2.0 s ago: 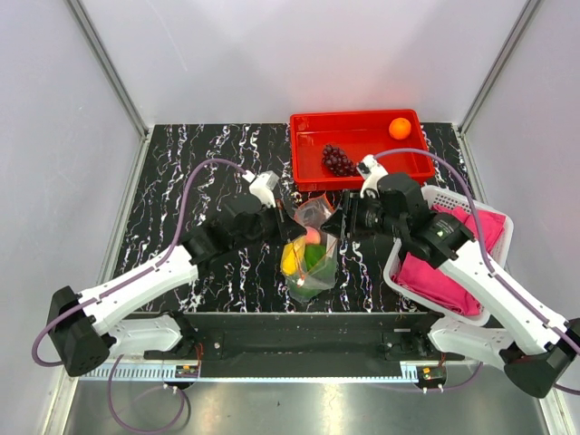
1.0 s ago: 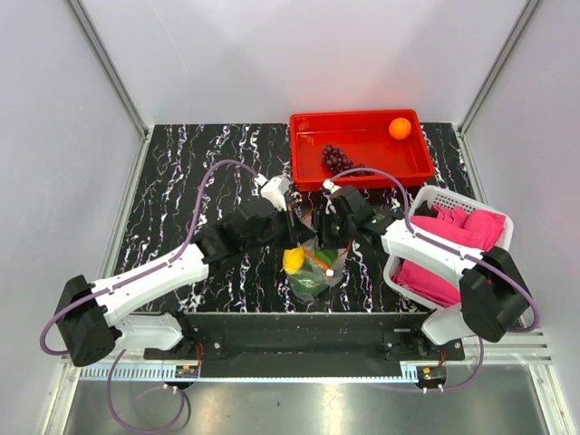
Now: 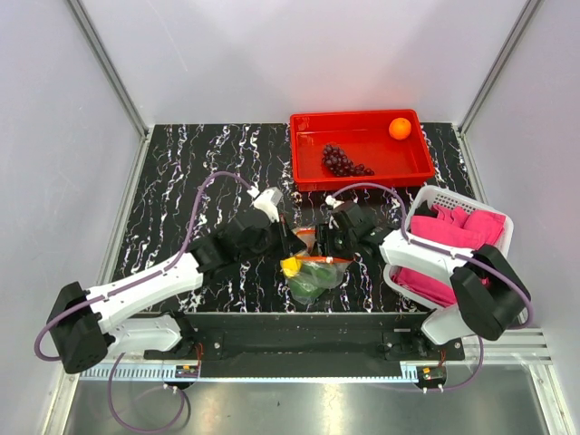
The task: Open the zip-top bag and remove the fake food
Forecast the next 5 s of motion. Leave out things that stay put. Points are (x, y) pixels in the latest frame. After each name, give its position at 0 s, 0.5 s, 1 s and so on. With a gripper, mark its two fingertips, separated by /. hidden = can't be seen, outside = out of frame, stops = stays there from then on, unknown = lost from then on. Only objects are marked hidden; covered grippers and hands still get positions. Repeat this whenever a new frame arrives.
green bell pepper: (322, 273) (322, 264) (323, 230) (341, 185) (370, 154) (377, 158) (382, 159) (389, 161) stops
robot's left gripper: (305, 245)/(305, 245) (304, 245)/(304, 245) (303, 246)/(303, 246) (299, 251)/(299, 251) (303, 251)/(303, 251) (314, 252)/(314, 252) (311, 249)/(311, 249) (309, 248)/(309, 248) (308, 251)/(308, 251) (309, 251)/(309, 251) (316, 250)/(316, 250)
robot's right gripper: (312, 261)/(326, 259) (316, 257)/(330, 256) (317, 226)/(331, 225) (336, 171)/(353, 171) (368, 139)/(385, 141) (366, 155)/(381, 157) (359, 160)/(385, 166) (345, 175)/(369, 185) (325, 236)/(350, 234) (319, 251)/(332, 249) (313, 259)/(319, 259)

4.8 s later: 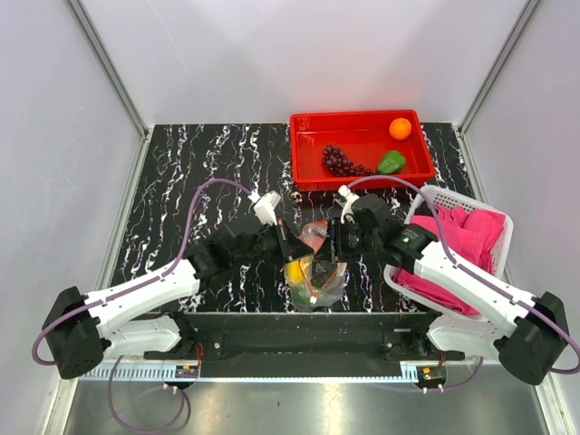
clear zip-top bag with orange seal: (315, 266) (316, 269) (312, 274) (310, 277) (308, 281) (302, 284) (302, 284) (303, 285) (302, 287) (300, 287) (317, 275)
yellow mango: (297, 269) (297, 274) (292, 279) (293, 282) (295, 288) (293, 288) (291, 289) (289, 289) (288, 292) (291, 291) (307, 268)
dark green avocado: (304, 297) (306, 300) (308, 305) (309, 308) (311, 313) (300, 315) (298, 315) (298, 315) (300, 318) (300, 320) (306, 316)
pink peach: (313, 246) (307, 251) (291, 259) (284, 267) (278, 272) (270, 273) (271, 272) (273, 272) (271, 275) (267, 277) hidden
robot's left gripper: (313, 250)/(313, 250) (322, 250)/(322, 250) (322, 251)/(322, 251) (326, 248)/(326, 248) (336, 251)/(336, 251) (325, 256)/(325, 256) (322, 258)/(322, 258) (328, 259)/(328, 259) (329, 261)/(329, 261) (321, 263)/(321, 263) (303, 261)/(303, 261)
robot's right gripper: (315, 257)/(321, 257) (305, 258)/(314, 257) (293, 263)/(309, 264) (292, 276)/(309, 275) (293, 277)/(308, 277) (303, 278)/(303, 278) (299, 277)/(309, 278) (294, 281)/(311, 285) (289, 275)/(301, 281) (297, 273)/(302, 276) (314, 251)/(322, 252)

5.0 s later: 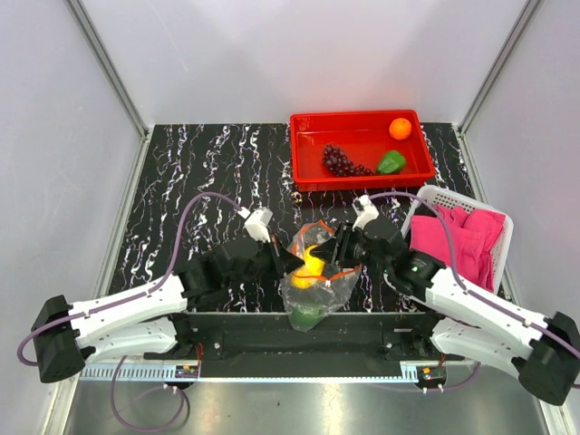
clear zip-top bag with orange seal: (318, 275) (331, 269) (330, 268) (322, 268) (318, 265) (315, 264) (317, 265) (320, 265) (320, 264) stops
green bell pepper: (391, 162) (391, 162) (391, 162) (391, 162) hidden (391, 162) (391, 162) (393, 162) (401, 164) hidden (411, 164)
yellow mango: (308, 267) (315, 260) (319, 263) (320, 235) (334, 198) (363, 151) (376, 133) (368, 139) (373, 138) stops
dark green avocado: (306, 315) (329, 308) (328, 306) (327, 304) (321, 302) (320, 302) (320, 302) (321, 302) (321, 302) (319, 301) (316, 299)
pink peach: hidden hidden hidden (293, 275) (297, 262) (297, 258) (299, 259) (302, 256) (303, 255) stops
robot's left gripper: (303, 261)/(303, 261) (306, 258)/(306, 258) (322, 256)/(322, 256) (326, 260)/(326, 260) (300, 259)/(300, 259) (297, 260)/(297, 260) (302, 260)/(302, 260) (307, 260)/(307, 260) (310, 258)/(310, 258) (306, 253)/(306, 253) (310, 249)/(310, 249)
robot's right gripper: (314, 251)/(322, 252) (319, 243)/(328, 243) (320, 247)/(329, 246) (323, 226)/(332, 226) (342, 195)/(353, 195) (368, 135)/(379, 137) (383, 123)/(391, 127) (369, 122)/(387, 133) (367, 165)/(390, 179) (347, 207)/(374, 212) (333, 231)/(355, 229)

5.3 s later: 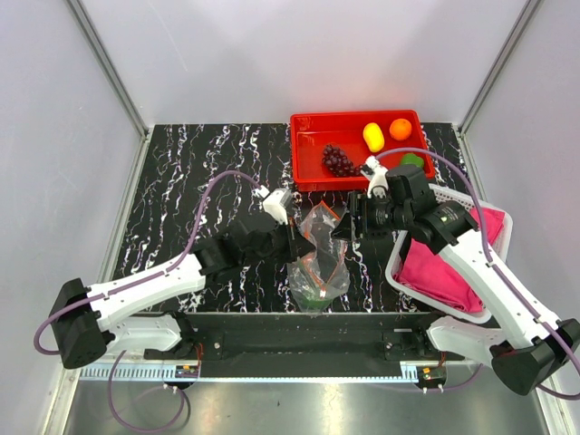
clear zip-top bag with orange seal: (318, 259) (317, 263) (315, 266) (313, 273) (311, 280) (308, 287) (304, 278) (305, 270) (306, 266) (303, 267) (302, 270)
dark green avocado: (315, 299) (315, 299) (314, 299) (310, 304) (305, 310) (300, 315) (296, 310) (295, 295) (298, 284) stops
pink peach: (304, 249) (298, 253) (290, 258) (287, 263) (285, 268) (282, 273) (278, 267) (280, 258) (282, 256) (279, 257) (276, 260)
robot's left gripper: (314, 247)/(314, 247) (317, 246)/(317, 246) (323, 250)/(323, 250) (325, 251)/(325, 251) (324, 256)/(324, 256) (314, 267)/(314, 267) (304, 266)/(304, 266) (323, 242)/(323, 242) (299, 240)/(316, 243) (259, 259)/(261, 258) (271, 287)/(272, 287)
robot's right gripper: (332, 235)/(347, 233) (321, 246)/(328, 245) (315, 250)/(324, 249) (318, 271)/(327, 271) (316, 283)/(324, 282) (308, 298)/(321, 297) (301, 281)/(317, 280) (308, 256)/(318, 258) (305, 252)/(314, 253) (295, 259)/(305, 260) (293, 268)/(305, 267)

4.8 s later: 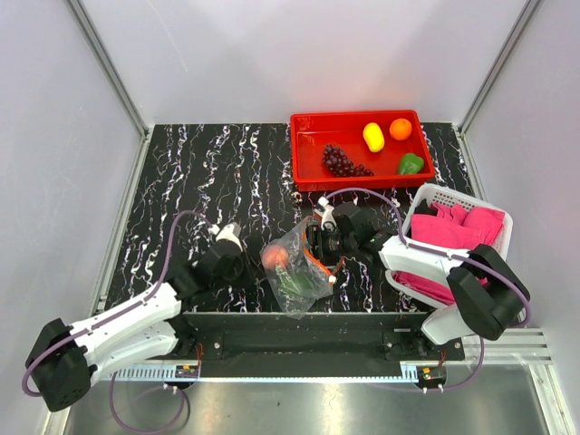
clear zip-top bag with orange seal: (301, 267) (303, 272) (307, 276) (310, 276) (311, 271) (312, 274) (312, 268) (305, 256) (305, 250) stops
dark green avocado: (296, 284) (300, 287) (313, 286) (319, 278) (328, 250) (326, 243) (317, 231) (336, 169) (360, 147) (367, 148) (366, 153)
pink peach: (275, 258) (277, 261) (284, 257) (284, 257) (283, 267) (282, 266) (286, 264) (280, 260) (283, 248) (285, 243) (285, 243)
robot's left gripper: (265, 275)/(265, 275) (281, 299)/(283, 298) (293, 287)/(294, 286) (288, 286)/(291, 285) (287, 253)/(302, 253) (310, 246)/(323, 245) (308, 244)/(308, 244) (293, 238)/(293, 238) (294, 229)/(294, 229) (299, 230)/(299, 230) (300, 229)/(300, 229)
robot's right gripper: (293, 265)/(305, 265) (295, 274)/(308, 273) (299, 285)/(313, 283) (303, 281)/(316, 280) (304, 266)/(318, 263) (307, 263)/(322, 261) (315, 247)/(331, 244) (331, 185)/(349, 183) (356, 143)/(373, 146) (358, 151)/(379, 154) (356, 166)/(380, 171)

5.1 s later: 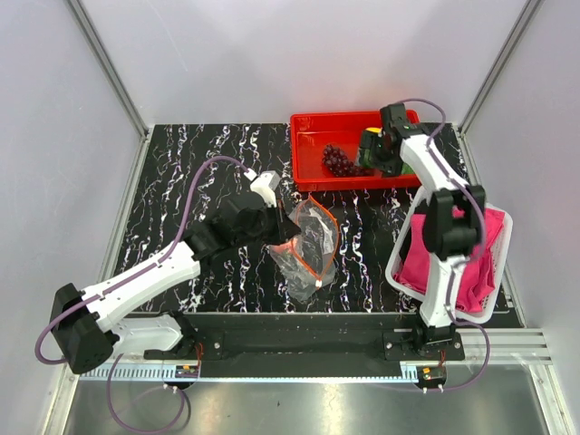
pink peach: (285, 243) (290, 242) (293, 241) (294, 242) (295, 242) (292, 244) (277, 254) (275, 256) (272, 258) (281, 263) (290, 268)
robot's left gripper: (300, 229)/(300, 229) (300, 227)/(300, 227) (303, 226)/(303, 226) (306, 228)/(306, 228) (310, 229)/(310, 229) (314, 234)/(314, 234) (307, 236)/(316, 235) (259, 250)/(268, 248) (252, 253)/(253, 253) (269, 253)/(269, 253) (275, 255)/(275, 255)
robot's right gripper: (356, 169)/(381, 176) (334, 218)/(358, 219) (319, 229)/(336, 230) (313, 226)/(317, 228) (310, 230)/(311, 231) (309, 233)/(311, 234) (305, 239)/(310, 241) (298, 242)/(308, 245) (292, 245)/(305, 247) (283, 251)/(300, 253) (280, 259)/(299, 263)

